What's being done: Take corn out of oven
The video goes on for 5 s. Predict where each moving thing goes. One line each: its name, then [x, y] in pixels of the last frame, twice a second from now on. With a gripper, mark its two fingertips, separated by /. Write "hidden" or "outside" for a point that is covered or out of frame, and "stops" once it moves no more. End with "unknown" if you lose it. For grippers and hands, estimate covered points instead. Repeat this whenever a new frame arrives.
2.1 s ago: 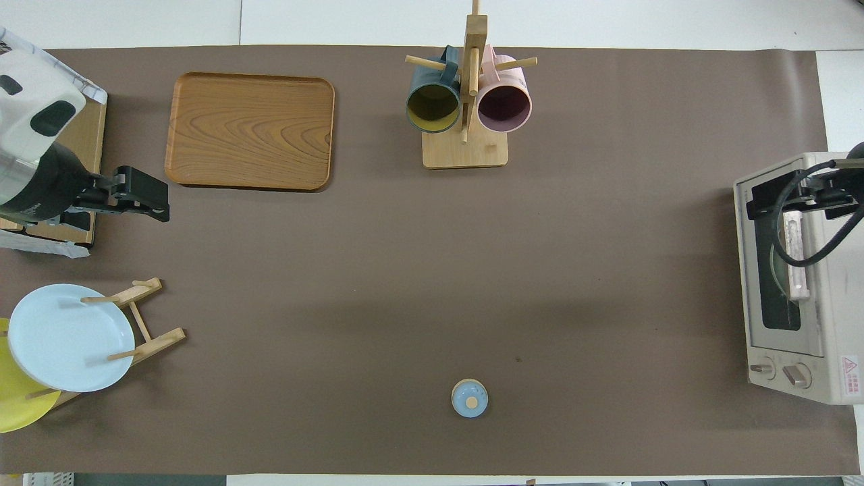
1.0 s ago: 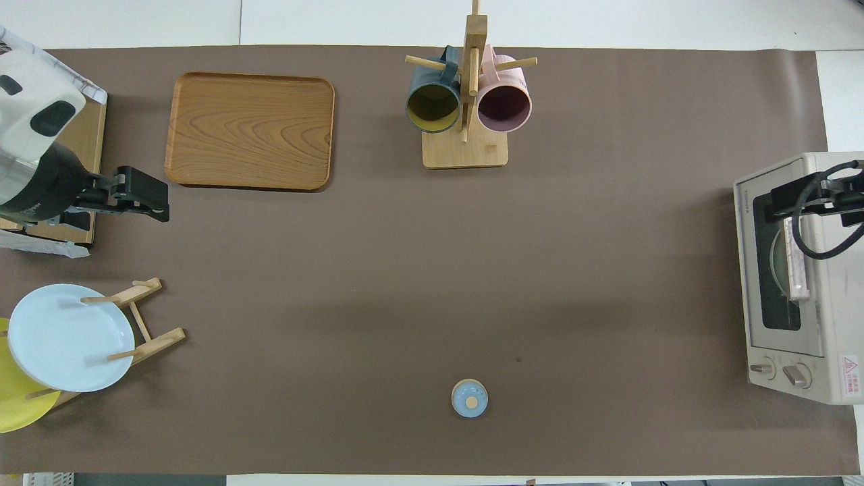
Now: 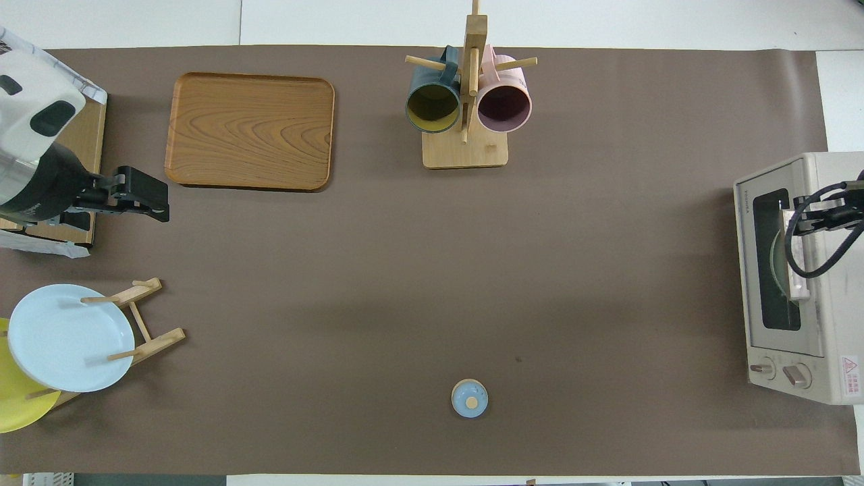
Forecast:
toaster oven door: [779, 257] [779, 257] [779, 257] [779, 257] [779, 257] [778, 257] [761, 257] [742, 258] [731, 261] [727, 262] [712, 263]
robot's right gripper: [796, 227]/[795, 227] [790, 232]/[790, 232] [799, 238]/[798, 238] [805, 241]/[805, 241] [800, 242]/[800, 242] [795, 245]/[795, 245] [756, 246]/[755, 246] [726, 247]/[725, 247] [704, 248]/[704, 249] [697, 249]/[696, 249] [667, 252]/[667, 252]

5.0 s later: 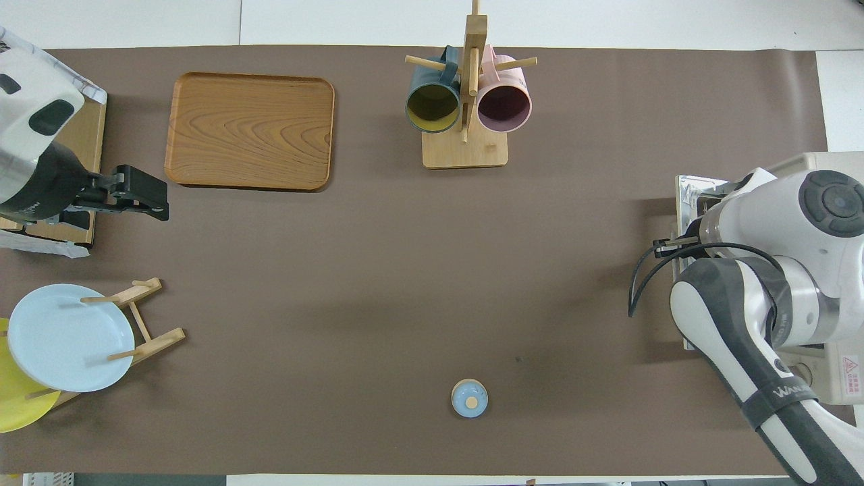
pale green plate: hidden hidden hidden [809, 265] [809, 265] [809, 265] hidden hidden hidden [767, 261] hidden
yellow corn cob: hidden hidden hidden hidden [795, 270] [795, 270] hidden hidden hidden [755, 262] hidden
robot's left gripper: [160, 209]/[85, 218] [160, 207]/[85, 217] [159, 207]/[84, 217] [159, 207]/[85, 217] [159, 203]/[85, 213] [159, 202]/[85, 212] [159, 199]/[85, 210] [165, 195]/[90, 205] [173, 198]/[100, 208] stops
robot's right gripper: [669, 251]/[669, 251] [654, 254]/[654, 254] [647, 255]/[647, 255] [645, 256]/[645, 256] [608, 263]/[607, 263] [669, 244]/[644, 245] [749, 257]/[692, 259] [728, 265]/[688, 267] [725, 271]/[695, 274] [722, 277]/[712, 279] [704, 273]/[702, 273]

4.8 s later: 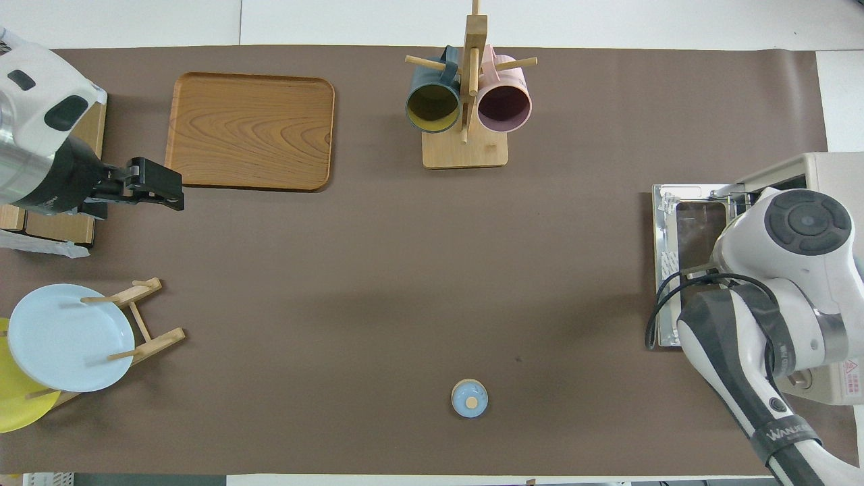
pale green plate: hidden [709, 257] [563, 263] [506, 280] [470, 293] [460, 296] stops
yellow corn cob: hidden hidden [564, 261] [517, 280] [484, 293] [473, 297] [455, 298] stops
robot's left gripper: [175, 199]/[103, 208] [179, 199]/[107, 208] [179, 198]/[107, 206] [180, 194]/[107, 203] [192, 193]/[120, 200] [212, 197]/[140, 202] [250, 204]/[182, 205] [341, 227]/[280, 222] [432, 258]/[378, 257] [464, 266]/[414, 268] [478, 270]/[429, 274]
robot's right gripper: [716, 276]/[714, 276] [663, 264]/[661, 264] [513, 270]/[511, 270] [444, 285]/[443, 285] [418, 299]/[416, 299] [425, 284]/[394, 282] [551, 253]/[525, 253] [626, 250]/[616, 250] [632, 255]/[622, 256] [637, 257]/[627, 258] [638, 255]/[629, 256]

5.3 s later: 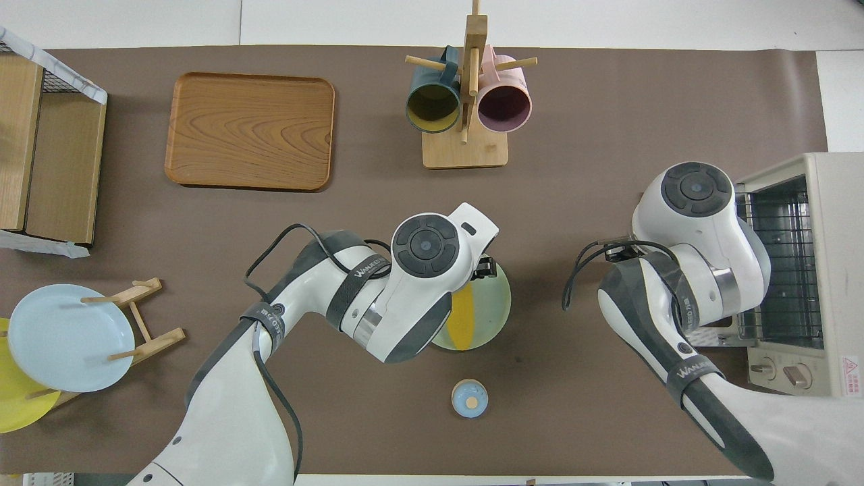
toaster oven door: [702, 265] [702, 265] [703, 264] [726, 261] [759, 258] [779, 257] stops
yellow corn cob: [459, 298] [458, 299] [453, 293] [405, 246] [320, 183] [256, 135] [249, 120] [254, 115] [259, 117] stops
robot's left gripper: [476, 269]/[428, 273] [473, 272]/[426, 276] [463, 274]/[436, 276] [415, 210]/[386, 217] [289, 140]/[259, 145] [264, 105]/[235, 110] [255, 90]/[228, 95] [260, 84]/[233, 89] [265, 87]/[239, 92] [268, 85]/[234, 92] [265, 83]/[217, 92]
robot's right gripper: [634, 258]/[632, 259] [642, 263]/[640, 264] [649, 264]/[647, 265] [688, 260]/[686, 260] [783, 257]/[780, 257] [807, 264]/[801, 265] [805, 253]/[770, 256] [820, 244]/[752, 251] [812, 226]/[743, 235] [817, 233]/[747, 241] [830, 231]/[759, 234]

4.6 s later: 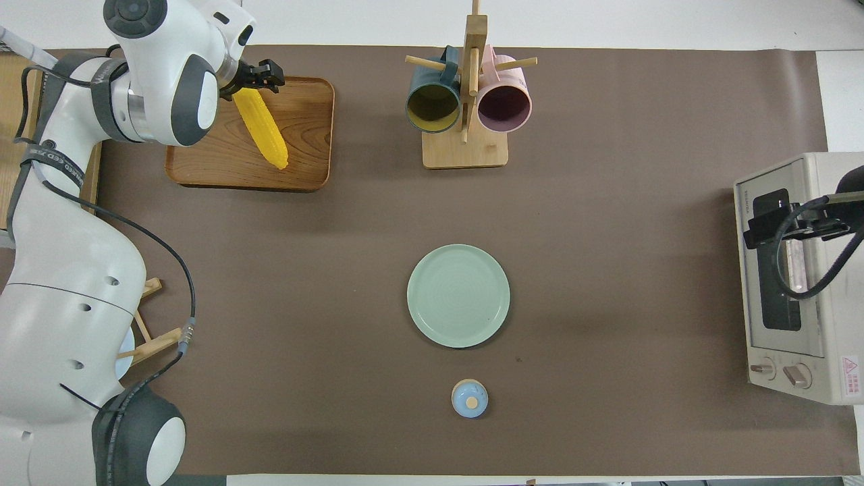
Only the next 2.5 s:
robot's left gripper: [272, 84]/[228, 92] [256, 85]/[204, 94] [198, 126]/[131, 137] [144, 199]/[62, 212] [147, 246]/[66, 261] [166, 232]/[90, 247]
robot's right gripper: [820, 232]/[750, 240] [835, 231]/[763, 233] stops

